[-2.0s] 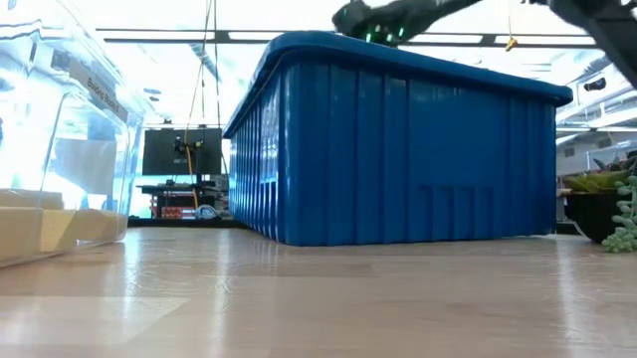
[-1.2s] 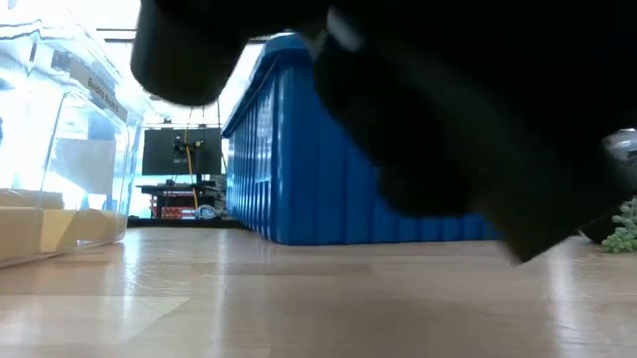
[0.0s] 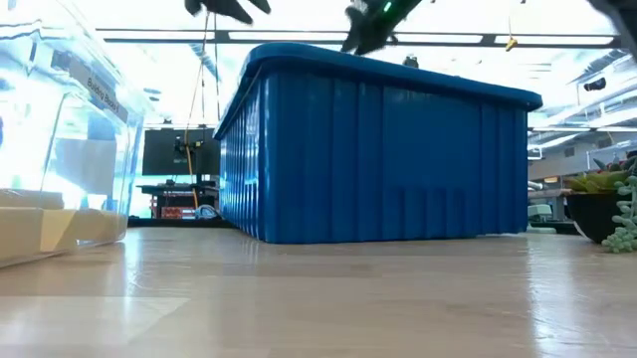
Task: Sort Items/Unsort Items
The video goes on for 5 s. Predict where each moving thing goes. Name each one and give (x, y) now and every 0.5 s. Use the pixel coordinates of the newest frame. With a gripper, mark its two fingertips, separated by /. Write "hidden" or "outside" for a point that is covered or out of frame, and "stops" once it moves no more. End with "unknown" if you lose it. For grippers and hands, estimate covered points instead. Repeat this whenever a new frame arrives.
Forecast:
left gripper: (252, 23)/(270, 13) (292, 64)/(312, 60) (318, 116)/(337, 111) (323, 176)/(343, 171) (323, 198)/(343, 194) (323, 198)/(343, 195) (323, 191)/(343, 187) (325, 198)/(342, 194) (325, 190)/(339, 187) (322, 121)/(333, 116) (310, 41)/(320, 35)
right gripper: (341, 52)/(355, 56) (374, 35)/(386, 40) (388, 50)/(401, 56) (386, 63)/(399, 69) (385, 65)/(398, 72) (385, 65)/(398, 72) (388, 69)/(400, 76) (392, 73)/(404, 79) (393, 74)/(404, 80) (395, 77)/(407, 82) (397, 80)/(409, 85)

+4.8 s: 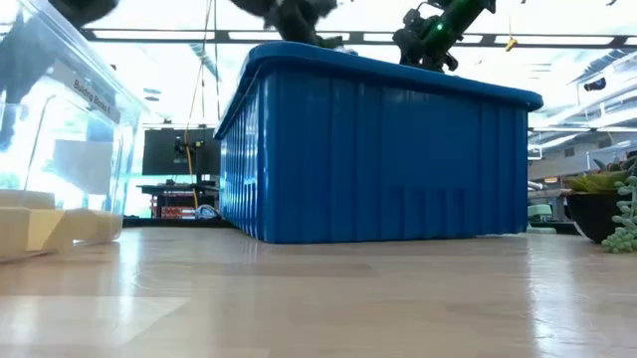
wooden block: (328, 43) (298, 25) hidden (157, 30) (86, 91) (77, 129) (63, 176) (58, 195) stops
left gripper: (320, 49)/(328, 42) (296, 29)/(307, 24) outside (152, 30)/(167, 27) (80, 93)/(95, 89) (94, 116)/(109, 112) (183, 79)/(198, 70) (217, 83)/(232, 73) (213, 112)/(228, 107) (210, 142)/(225, 140) (199, 129)/(219, 127)
right gripper: (397, 80)/(409, 85) (397, 80)/(409, 85) (396, 78)/(407, 83) (395, 78)/(407, 83) (395, 78)/(407, 83) (395, 77)/(407, 82) (393, 76)/(405, 81) (401, 87)/(414, 91) (416, 105)/(431, 109) (431, 123)/(448, 127) (420, 117)/(438, 122)

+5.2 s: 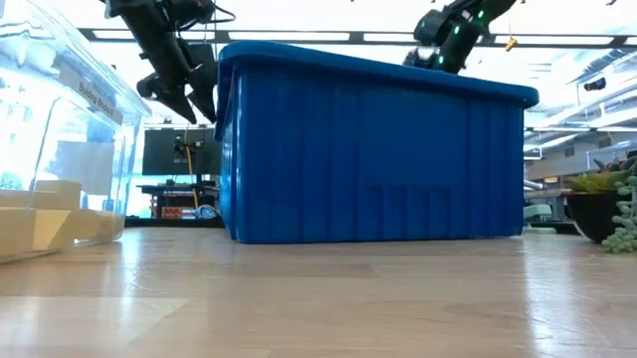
blue plastic tote: (374, 146) (374, 146) (341, 143) (308, 140) (282, 137) (285, 137) (285, 137) (285, 137) (288, 138) (299, 140) (299, 140)
clear labelled plastic bin: (61, 138) (61, 138) (54, 136) (47, 133) (41, 131) (42, 131) (42, 131) (42, 131) (43, 132) (48, 134) (49, 134)
wooden block: (58, 195) (58, 195) (41, 190) (24, 185) (10, 181) (10, 182) (10, 182) (10, 182) (10, 182) hidden (14, 193)
left gripper: (195, 123)/(216, 122) (190, 128)/(209, 128) (220, 120)/(240, 118) (250, 111)/(271, 108) (281, 104)/(303, 99) (318, 99)/(338, 95) (259, 159)/(279, 156) (227, 167)/(247, 164) (203, 174)/(223, 171) (237, 166)/(257, 163) (301, 117)/(319, 112)
right gripper: (416, 114)/(434, 119) (447, 127)/(465, 130) (444, 126)/(462, 129) (441, 125)/(458, 128) (437, 123)/(455, 126) (431, 119)/(449, 122) (431, 119)/(449, 122) (431, 119)/(449, 122) (430, 119)/(448, 122) (425, 117)/(443, 120) (410, 97)/(427, 102)

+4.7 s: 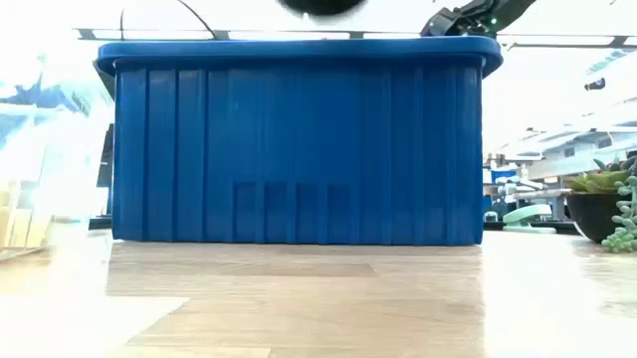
left gripper: (274, 149)/(294, 146) (319, 95)/(336, 89) (276, 40)/(284, 37) (229, 63)/(246, 58) (233, 74)/(251, 67) (242, 76)/(260, 68) stops
right gripper: (423, 115)/(441, 118) (401, 86)/(417, 91) (382, 84)/(398, 90) (362, 112)/(380, 117) (365, 162)/(383, 166) (371, 193)/(389, 196) (373, 202)/(391, 205) stops

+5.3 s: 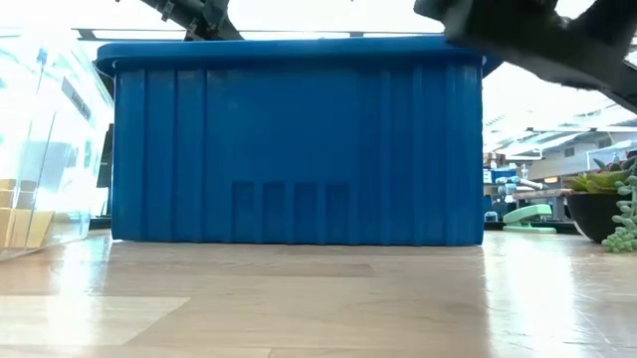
wooden block: hidden hidden hidden hidden hidden (296, 29) (292, 30) (285, 32) (243, 15) (172, 9) (96, 7)
left gripper: (246, 76)/(264, 68) (246, 76)/(264, 68) (247, 63)/(260, 55) (248, 51)/(256, 42) (260, 43)/(269, 30) (281, 40)/(292, 19) (285, 40)/(301, 19) (285, 36)/(298, 22) (246, 21)/(259, 9) (171, 17)/(185, 7) (89, 16)/(104, 9)
right gripper: (370, 201)/(388, 204) (373, 206)/(385, 208) (361, 162)/(373, 164) (348, 117)/(360, 120) (324, 78)/(336, 78) (292, 42)/(304, 38) (282, 35)/(294, 30) (291, 33)/(302, 27) (313, 33)/(324, 35) (316, 46)/(330, 50) (315, 62)/(331, 67)

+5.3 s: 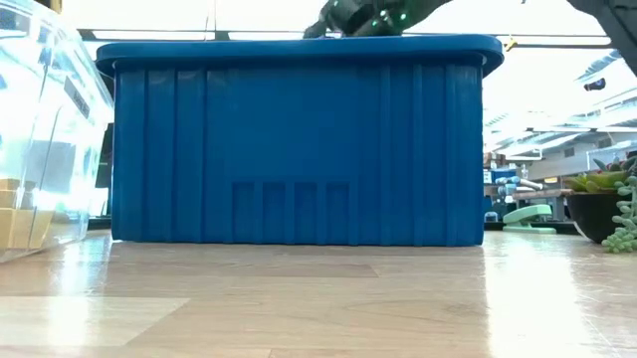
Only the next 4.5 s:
left gripper: (40, 15)/(56, 10) (14, 85)/(30, 80) (2, 80)/(22, 75) outside (119, 6)/(131, 9) (123, 6)/(134, 10) (129, 7)/(139, 11) (131, 7)/(141, 12) outside (245, 0)/(255, 2)
right gripper: (314, 72)/(331, 78) (323, 124)/(341, 128) (323, 182)/(341, 185) (320, 202)/(338, 205) (321, 200)/(339, 203) (324, 199)/(341, 202) (325, 204)/(340, 207) (325, 202)/(337, 205) (323, 149)/(335, 152) (318, 80)/(330, 84)

